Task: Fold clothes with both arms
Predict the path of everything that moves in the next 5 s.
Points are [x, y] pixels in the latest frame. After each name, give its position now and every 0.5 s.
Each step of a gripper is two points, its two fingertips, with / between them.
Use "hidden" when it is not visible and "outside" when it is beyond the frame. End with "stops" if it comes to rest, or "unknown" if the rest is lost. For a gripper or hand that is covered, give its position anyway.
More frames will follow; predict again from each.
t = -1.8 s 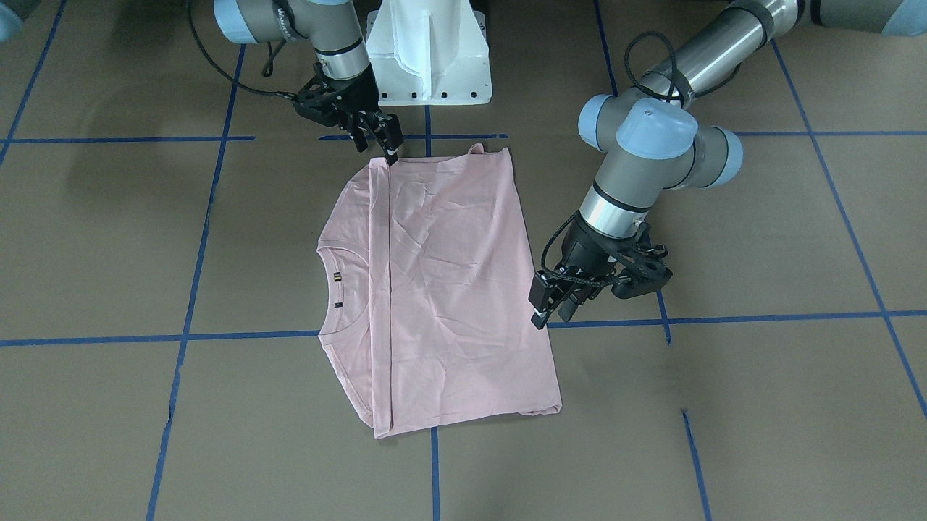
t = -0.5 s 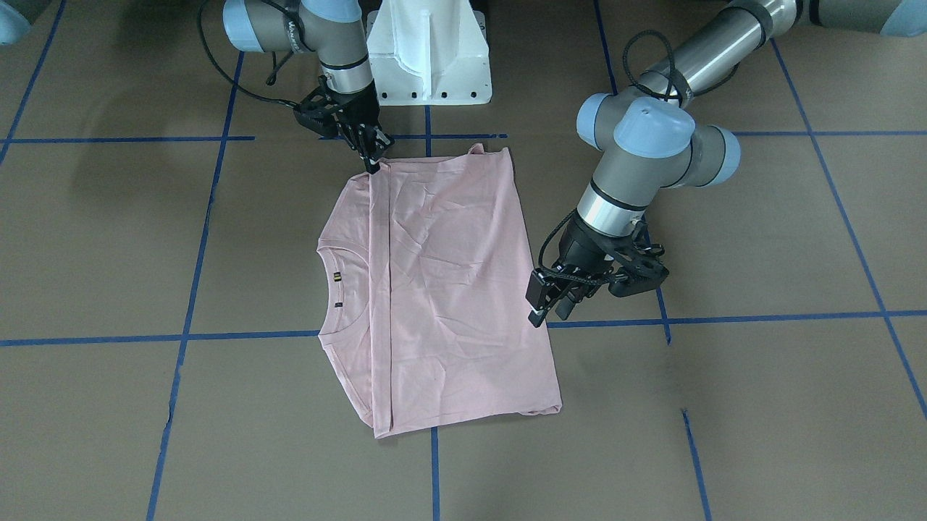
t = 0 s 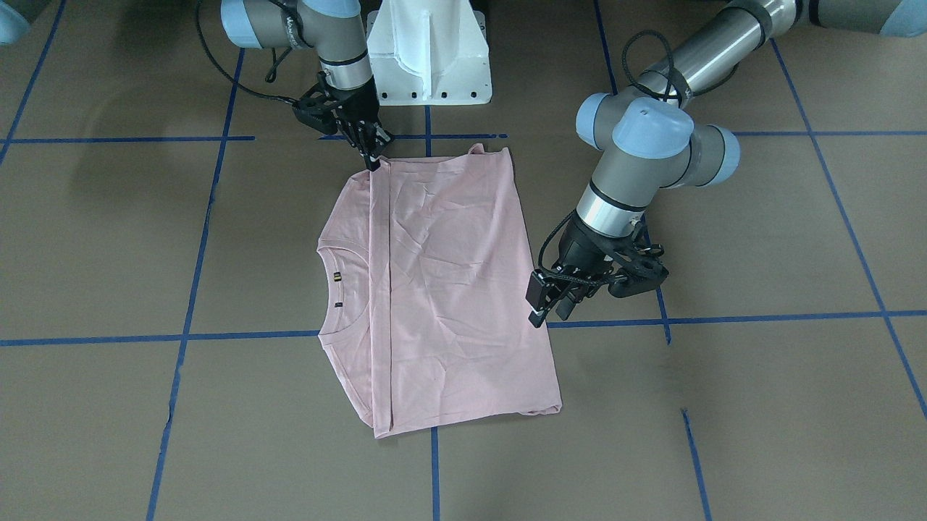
pink T-shirt: [439, 294] [439, 293] [439, 293] [439, 292] [439, 291] [437, 283] [434, 261] [430, 239] [428, 234] [429, 255] [431, 276]
robot's left gripper: [558, 320]/[533, 326] [541, 284]/[516, 291] [524, 195]/[497, 203] [523, 168]/[498, 177] [517, 159]/[495, 166] [512, 153]/[494, 159] [506, 157]/[505, 158] [499, 125]/[498, 125] [500, 98]/[499, 99] [522, 180]/[522, 180] [534, 246]/[533, 246]
robot's right gripper: [375, 170]/[374, 169] [373, 162]/[372, 162] [371, 157]/[371, 157] [371, 157]/[370, 156] [371, 156]/[371, 156] [372, 156]/[371, 156] [372, 156]/[371, 156] [364, 132]/[363, 132] [350, 112]/[349, 112] [355, 206]/[355, 205] [363, 276]/[362, 276]

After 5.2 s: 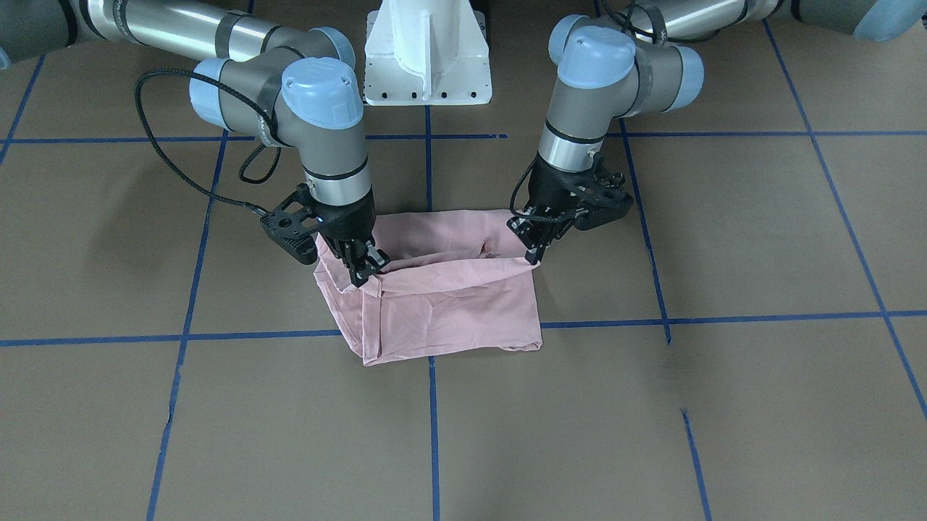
robot's left gripper: [532, 261]/[531, 262] [533, 289]/[532, 290] [563, 348]/[552, 351] [609, 359]/[577, 366] [705, 337]/[670, 337] [876, 289]/[837, 279] outside outside outside outside outside/[925, 160]
robot's right gripper: [361, 283]/[360, 283] [356, 291]/[355, 291] [361, 360]/[350, 353] [324, 422]/[277, 395] [152, 426]/[99, 406] outside outside outside outside outside outside

